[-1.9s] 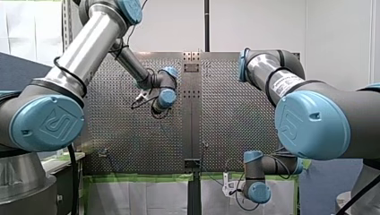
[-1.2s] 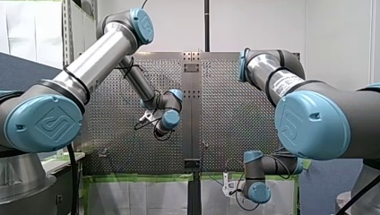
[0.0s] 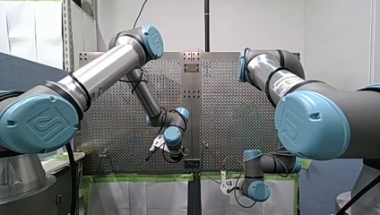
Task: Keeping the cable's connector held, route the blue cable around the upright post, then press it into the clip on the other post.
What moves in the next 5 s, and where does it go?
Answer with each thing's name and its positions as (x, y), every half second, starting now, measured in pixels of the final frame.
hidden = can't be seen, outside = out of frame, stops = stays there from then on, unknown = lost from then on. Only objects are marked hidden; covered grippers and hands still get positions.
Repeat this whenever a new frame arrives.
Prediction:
robot's left gripper: (179, 157) (185, 160) (190, 171) (200, 169) (199, 168) (198, 166) (195, 167) (198, 166) (196, 165) (194, 164) (194, 162)
robot's right gripper: (236, 184) (231, 181) (232, 179) (229, 177) (231, 177) (231, 177) (230, 177) (229, 178) (228, 178) (231, 177) (233, 162)

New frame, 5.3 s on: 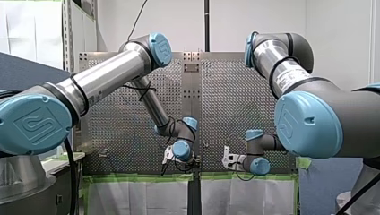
robot's left gripper: (193, 161) (196, 157) (201, 155) (201, 145) (200, 146) (200, 151) (199, 152) (200, 152) (201, 148) (199, 149) (197, 147)
robot's right gripper: (233, 160) (234, 156) (238, 155) (239, 154) (238, 152) (238, 152) (239, 151) (238, 148) (238, 147) (240, 147) (244, 145)

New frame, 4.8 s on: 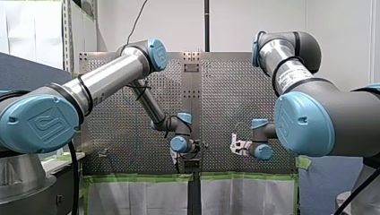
robot's left gripper: (198, 148) (197, 147) (195, 147) (199, 150) (198, 153) (200, 150) (204, 149) (202, 150) (201, 148) (198, 137) (189, 131)

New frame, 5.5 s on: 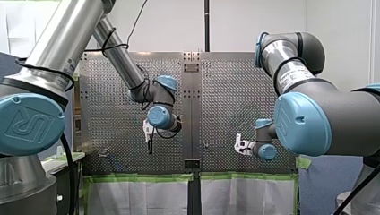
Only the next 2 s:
robot's left gripper: (179, 125) (172, 120) (168, 111) (169, 107) (169, 107)

